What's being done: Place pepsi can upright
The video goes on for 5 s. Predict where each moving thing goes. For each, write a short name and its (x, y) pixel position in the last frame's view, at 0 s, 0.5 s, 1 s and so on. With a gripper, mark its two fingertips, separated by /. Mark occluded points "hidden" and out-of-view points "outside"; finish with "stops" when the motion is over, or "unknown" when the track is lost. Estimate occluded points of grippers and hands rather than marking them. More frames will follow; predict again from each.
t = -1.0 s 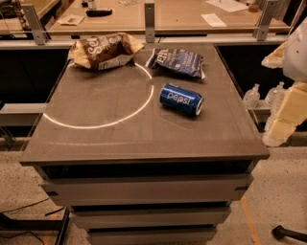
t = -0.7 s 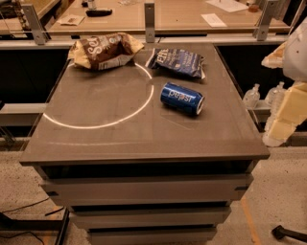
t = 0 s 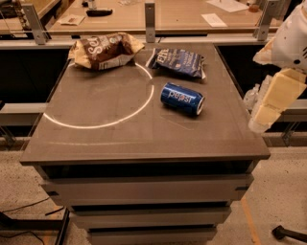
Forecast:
blue pepsi can: (182, 99) (182, 99) (182, 99) (182, 99) (182, 99) (182, 99) (182, 99) (183, 100) (186, 103) (194, 98) (202, 85)
robot gripper: (255, 129)/(255, 59) (230, 116)/(241, 56) (205, 103)/(227, 54) (183, 95)/(212, 53) (164, 97)/(193, 57) (156, 103)/(182, 64) (152, 111)/(176, 72) (162, 116)/(181, 83) (175, 114)/(188, 93) (184, 109)/(195, 86) (192, 96)/(204, 72)

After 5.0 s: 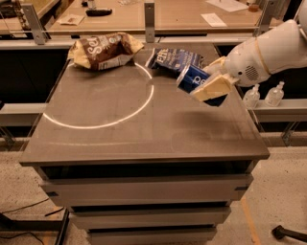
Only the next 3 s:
blue pepsi can: (202, 85) (195, 79) (182, 73) (179, 83) (177, 93) (177, 99) (177, 99)
robot gripper: (192, 96)/(204, 72) (188, 89)/(197, 66) (178, 86)/(188, 61) (175, 96)/(185, 71) (173, 107)/(182, 81) (172, 112)/(182, 87) (173, 111)/(182, 89)

